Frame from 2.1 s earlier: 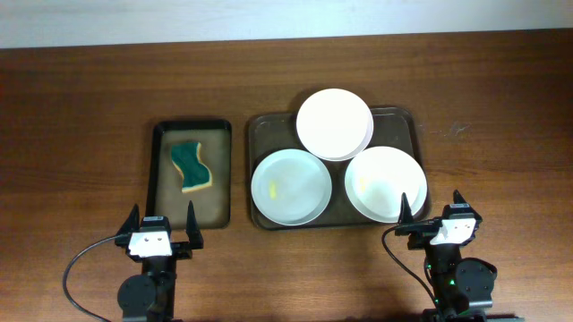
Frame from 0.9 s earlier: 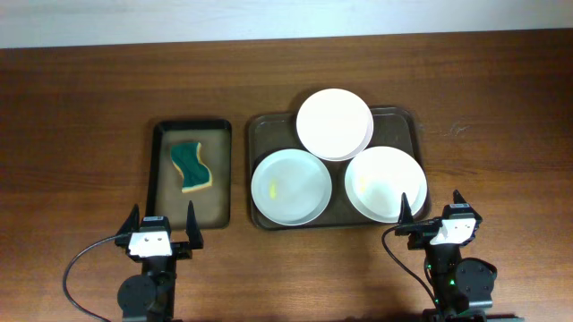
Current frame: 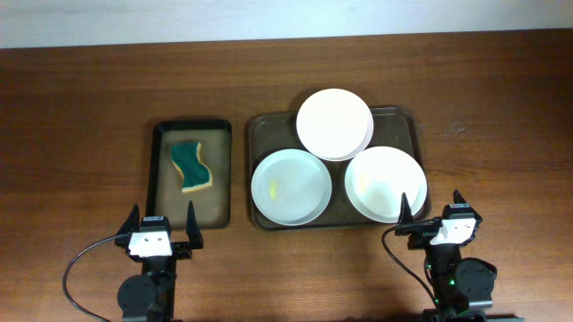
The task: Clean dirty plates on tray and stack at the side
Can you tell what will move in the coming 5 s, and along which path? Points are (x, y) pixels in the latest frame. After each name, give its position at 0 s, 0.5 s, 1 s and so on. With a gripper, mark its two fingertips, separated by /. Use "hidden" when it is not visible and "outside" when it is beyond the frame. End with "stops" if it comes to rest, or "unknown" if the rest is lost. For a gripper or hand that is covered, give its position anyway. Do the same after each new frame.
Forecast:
robot's left gripper: (138, 206)/(188, 202) (138, 206)/(188, 202) (182, 192)/(229, 215) (193, 208)/(242, 251) (188, 139)/(232, 172) (167, 150)/(210, 144) (166, 175)/(200, 159) (192, 172)/(194, 172) (168, 169)/(203, 152) (175, 160)/(190, 152) (181, 190)/(209, 176)

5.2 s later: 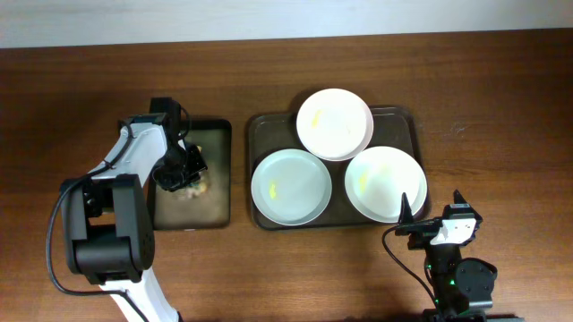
green and yellow sponge: (190, 174) (188, 175) (187, 176) (186, 178) (171, 139) (165, 127) (161, 124) (171, 158) (169, 143) (171, 146) (199, 151)
robot's left gripper: (196, 184)/(197, 184) (170, 177)/(205, 160) (183, 175)/(187, 173) (182, 179)/(187, 177) (172, 145)/(172, 145) (170, 124)/(170, 124) (160, 121)/(160, 121) (171, 152)/(171, 152) (187, 178)/(187, 178) (179, 151)/(179, 151) (169, 105)/(169, 105)

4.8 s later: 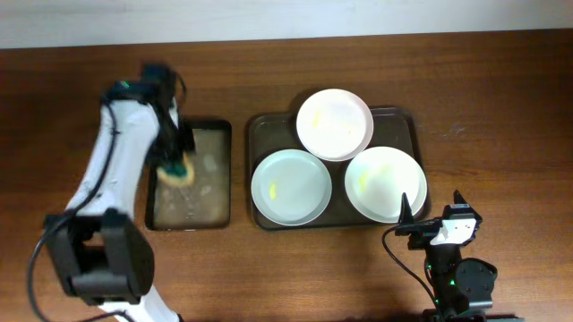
green and yellow sponge: (176, 165) (235, 131) (280, 161) (306, 179) (306, 179) (300, 180) (292, 181) (292, 182) (291, 184) stops
robot's left gripper: (176, 155)/(176, 155) (231, 129)/(231, 129) (293, 180)/(293, 180) (304, 179)/(304, 179) (303, 178)/(303, 178) (298, 178)/(298, 178) (289, 179)/(289, 179) (289, 180)/(289, 180) (288, 181)/(288, 181) (288, 181)/(288, 181) (280, 186)/(295, 183)
robot's right gripper: (406, 195)/(453, 193) (406, 195)/(453, 193) (406, 195)/(453, 193) (406, 195)/(453, 193) (377, 206)/(417, 190) (398, 183)/(440, 175) (376, 147)/(390, 149) (333, 166)/(345, 166) (321, 172)/(333, 171) (325, 176)/(332, 176) (320, 179)/(327, 178)

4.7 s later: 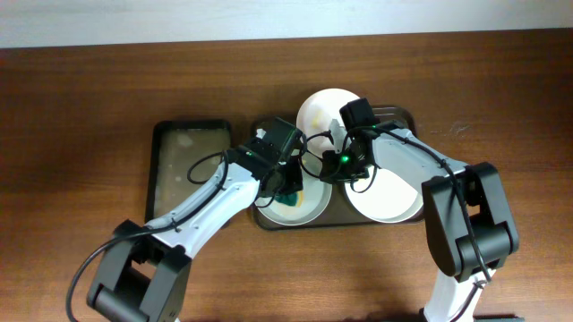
green and yellow sponge: (290, 185) (290, 188) (290, 190) (288, 193) (272, 180) (288, 180) (269, 183) (227, 176) (191, 170) (193, 172) (195, 175)
light blue plate: (291, 187) (291, 187) (291, 187) (291, 187) (285, 185) (284, 184) (283, 184) (287, 176) (295, 165) (312, 152) (330, 139)
robot's left gripper: (283, 182)/(293, 181) (278, 186)/(298, 183) (283, 190)/(294, 188) (287, 188)/(287, 188) (254, 181)/(254, 181) (290, 174)/(290, 174) (254, 181)/(254, 181) (230, 153)/(230, 153) (177, 163)/(177, 163) (189, 170)/(189, 170) (190, 170)/(190, 170)
robot's right gripper: (321, 178)/(328, 178) (319, 179)/(327, 178) (319, 179)/(327, 179) (319, 179)/(326, 178) (319, 179)/(324, 179) (320, 179)/(325, 179) (320, 179)/(324, 179) (321, 175)/(321, 175) (335, 146)/(335, 146) (333, 121)/(333, 120) (320, 111)/(320, 111)

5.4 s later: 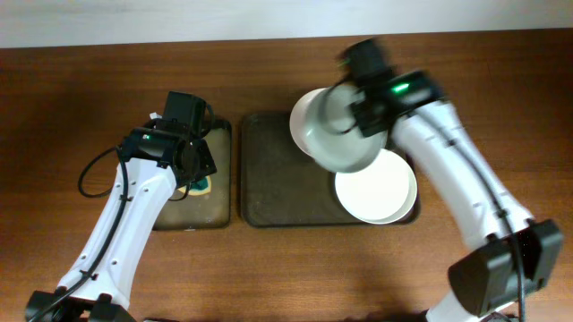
green and yellow sponge: (196, 177) (196, 177) (196, 177) (196, 176) (197, 176) (199, 174) (209, 165) (237, 163) (264, 158) (276, 157) (271, 161)
light blue plate: (345, 129) (399, 133) (453, 137) (462, 143) stops
pale pink plate: (328, 123) (328, 123) (328, 123) (328, 123) (326, 125) (309, 137) (285, 158) (282, 162) stops
robot's left gripper: (190, 170)/(190, 170) (190, 171)/(190, 171) (190, 171)/(190, 171) (190, 169)/(190, 169) (191, 169)/(191, 169) (191, 168)/(191, 168) (201, 160)/(201, 160) (230, 158)/(230, 158) (261, 153)/(261, 153) (277, 157)/(277, 157) (255, 161)/(255, 161)
robot's right gripper: (380, 113)/(380, 113) (500, 126)/(500, 126) (487, 137)/(511, 153) (382, 104)/(414, 108) (354, 124)/(372, 121) (347, 133)/(349, 133) (315, 157)/(320, 155) (313, 159)/(318, 158) (319, 163)/(319, 163) stops

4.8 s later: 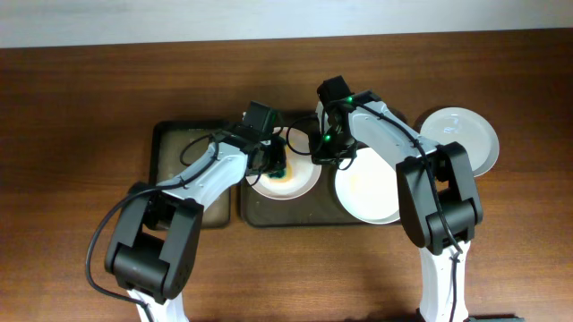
green and yellow sponge: (279, 162) (259, 159) (281, 149) (256, 161) (204, 156) (183, 161) stops
pale pink plate: (282, 163) (281, 165) (282, 168) (281, 173) (286, 161) (290, 138) (319, 124) (388, 123) (458, 121) (455, 137) (454, 138)
robot's left gripper: (273, 160)/(273, 160) (248, 153)/(248, 153) (279, 148)/(279, 148) (246, 160)/(246, 160) (178, 148)/(178, 148) (176, 161)/(176, 161) stops
robot's right gripper: (318, 163)/(319, 163) (318, 164)/(318, 164) (318, 165)/(318, 165) (317, 164)/(317, 164) (321, 158)/(321, 158) (330, 117)/(330, 117) (323, 103)/(323, 102) (333, 103)/(333, 103) (508, 119)/(508, 119) (483, 140)/(500, 155) (410, 127)/(432, 133)

